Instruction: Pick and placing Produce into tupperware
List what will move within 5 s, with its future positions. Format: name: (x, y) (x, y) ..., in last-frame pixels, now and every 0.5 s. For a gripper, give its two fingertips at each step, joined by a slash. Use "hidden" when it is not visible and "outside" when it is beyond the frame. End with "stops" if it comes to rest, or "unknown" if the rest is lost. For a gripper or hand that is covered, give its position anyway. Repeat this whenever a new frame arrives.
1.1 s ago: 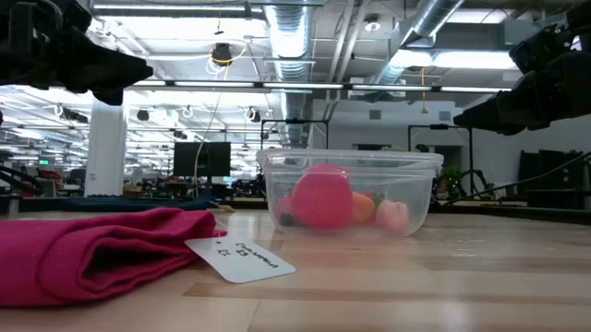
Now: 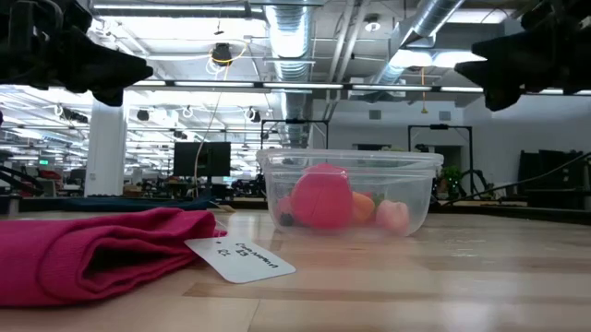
robot's right gripper: (472, 51)/(455, 68) (487, 34)/(466, 55) (478, 63)/(463, 81) stops

